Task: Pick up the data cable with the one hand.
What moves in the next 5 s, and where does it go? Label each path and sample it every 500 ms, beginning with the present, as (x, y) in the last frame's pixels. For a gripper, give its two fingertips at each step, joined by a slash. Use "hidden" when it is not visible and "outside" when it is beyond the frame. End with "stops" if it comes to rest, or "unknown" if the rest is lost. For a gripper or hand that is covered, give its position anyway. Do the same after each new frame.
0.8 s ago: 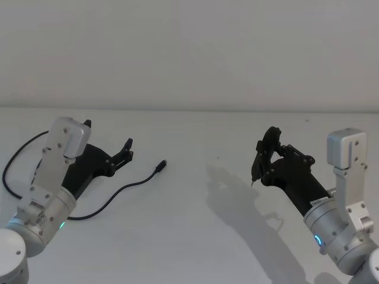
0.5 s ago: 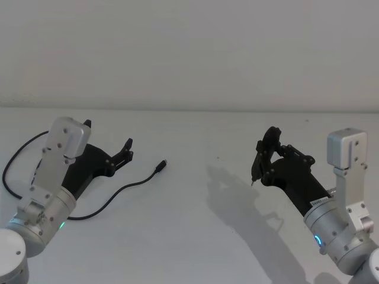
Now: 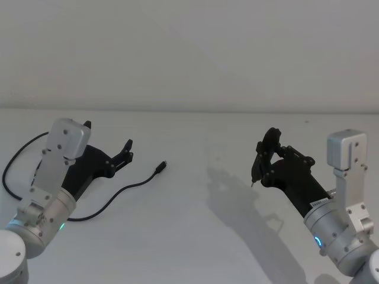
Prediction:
black test pen: (264, 155) (264, 157) (264, 157) (259, 154) (220, 137) (191, 124) (182, 119) (179, 117) stops
left gripper: (88, 122)/(130, 140) (88, 124)/(130, 142) (88, 124)/(130, 142) (88, 124)/(130, 142) (87, 124)/(130, 142) (93, 129)/(133, 149) (103, 143)/(137, 167) (104, 157)/(134, 182) (112, 167)/(141, 189) (116, 171)/(144, 192) (118, 173)/(146, 195)
right gripper: (260, 144)/(274, 143) (260, 146)/(274, 144) (260, 146)/(274, 144) (255, 144)/(269, 143) (215, 127)/(229, 125) (186, 114)/(199, 112) (177, 109)/(190, 107) (173, 107)/(187, 106) stops

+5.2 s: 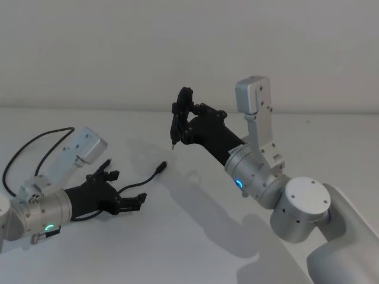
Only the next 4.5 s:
black test pen: (180, 115) (180, 114) (180, 114) (178, 115) (174, 120) (170, 126) (163, 130) (163, 126) (163, 126) (161, 128)
left gripper: (118, 173)/(146, 195) (121, 175)/(144, 193) (126, 180)/(138, 190) (129, 184)/(133, 188) stops
right gripper: (175, 105)/(188, 104) (175, 104)/(188, 102) (175, 104)/(188, 102) (173, 105)/(186, 103) (169, 110)/(182, 109) (164, 116)/(176, 114) (158, 120)/(170, 118) (158, 116)/(170, 114) (156, 116)/(169, 114) (154, 118)/(167, 117)

